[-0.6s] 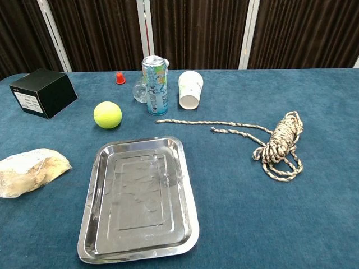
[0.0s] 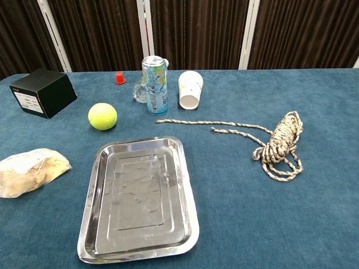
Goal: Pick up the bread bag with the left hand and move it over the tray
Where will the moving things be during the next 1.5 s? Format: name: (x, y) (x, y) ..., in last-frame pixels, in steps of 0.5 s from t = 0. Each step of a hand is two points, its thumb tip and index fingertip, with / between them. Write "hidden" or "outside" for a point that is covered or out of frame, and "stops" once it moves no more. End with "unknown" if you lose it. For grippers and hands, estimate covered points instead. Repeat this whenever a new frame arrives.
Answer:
bread in clear plastic bag: (31, 173) (32, 173) (23, 156) (57, 138)
left hand: outside (3, 194)/(32, 151) (1, 170)/(14, 137) (34, 150)/(49, 115)

